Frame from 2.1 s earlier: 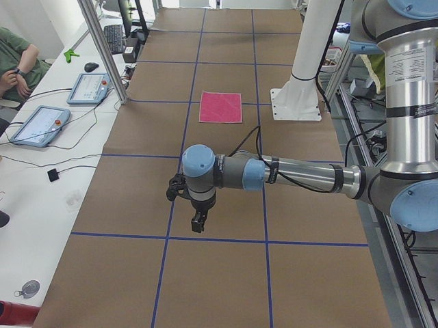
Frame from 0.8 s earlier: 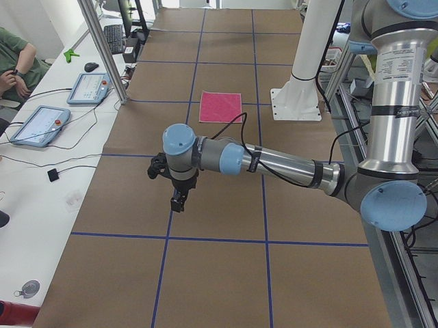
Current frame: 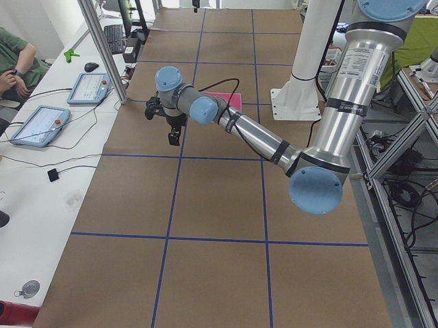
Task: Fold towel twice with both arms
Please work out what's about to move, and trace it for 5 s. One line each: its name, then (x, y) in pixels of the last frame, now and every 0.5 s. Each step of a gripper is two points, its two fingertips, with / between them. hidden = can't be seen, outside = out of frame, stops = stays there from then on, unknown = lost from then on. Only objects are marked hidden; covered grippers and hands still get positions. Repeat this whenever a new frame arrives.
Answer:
robot's left gripper: (189, 128)/(191, 110) (212, 114)/(209, 99) (228, 116)/(224, 102) (237, 121)/(234, 107) (239, 122)/(236, 109) (240, 122)/(236, 110) (240, 123)/(237, 112) (239, 123)/(237, 113) (239, 121)/(237, 115) (239, 116)/(238, 115) (239, 114)/(239, 114)
robot's right gripper: (198, 18)/(200, 14) (201, 37)/(205, 35) (211, 59)/(215, 57) (217, 64)/(221, 63) (219, 65)/(222, 63) (219, 65)/(222, 63) (219, 65)/(223, 63) (219, 65)/(223, 63) (219, 65)/(223, 64) (221, 68)/(225, 66) (228, 77)/(231, 74)

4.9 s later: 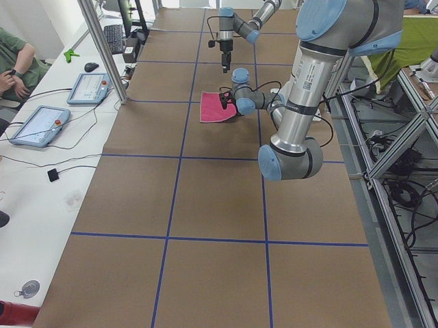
robot's right gripper: (227, 75)/(230, 72) (231, 88)/(234, 84) (234, 94)/(236, 89) stops

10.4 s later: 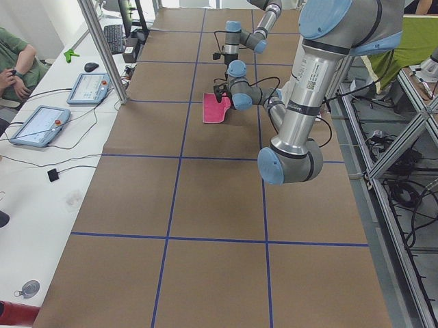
robot's left gripper: (232, 107)/(232, 107) (225, 111)/(225, 111) (220, 114)/(220, 113) (217, 114)/(217, 114) (215, 115)/(215, 115) (215, 116)/(215, 116) (215, 116)/(215, 115) (217, 120)/(212, 107) (217, 119)/(212, 106) stops
robot's right gripper: (228, 87)/(228, 87) (221, 89)/(221, 89) (217, 90)/(217, 90) (212, 91)/(212, 91) (210, 91)/(210, 91) (209, 92)/(210, 92) (209, 92)/(210, 92) (205, 90)/(210, 88) (201, 85)/(208, 83) (198, 82)/(205, 79) (197, 80)/(204, 78)

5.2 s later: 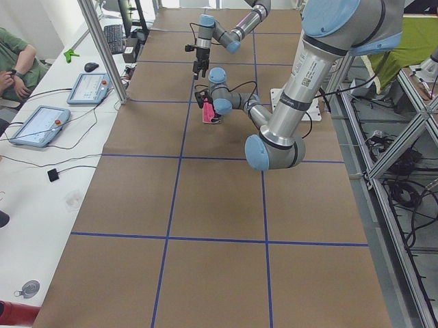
robot's left gripper: (216, 116)/(211, 103) (216, 116)/(211, 103) (218, 116)/(212, 103) (219, 119)/(214, 106) (219, 121)/(214, 108) (219, 119)/(213, 106) (218, 117)/(212, 104) (216, 114)/(211, 102) (215, 111)/(210, 99) (215, 108)/(209, 96) (214, 107)/(208, 95)

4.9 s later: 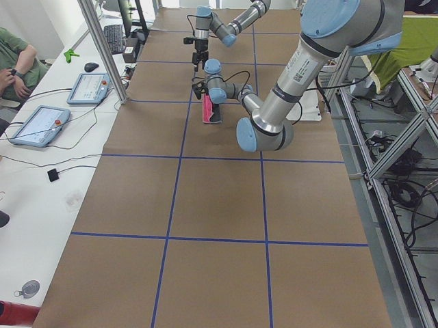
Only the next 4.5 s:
robot's left gripper: (214, 107)/(208, 95) (212, 107)/(206, 95) (207, 106)/(202, 94) (204, 103)/(199, 90) (201, 102)/(195, 89) (196, 100)/(191, 86) (188, 100)/(183, 86) (186, 104)/(182, 89) stops
robot's right gripper: (197, 72)/(204, 70) (197, 70)/(204, 69) (198, 70)/(205, 68) (198, 70)/(205, 68) (198, 69)/(205, 68) (199, 69)/(206, 68) (207, 79)/(214, 76) (212, 89)/(219, 85) (212, 93)/(219, 88) (212, 94)/(217, 91)

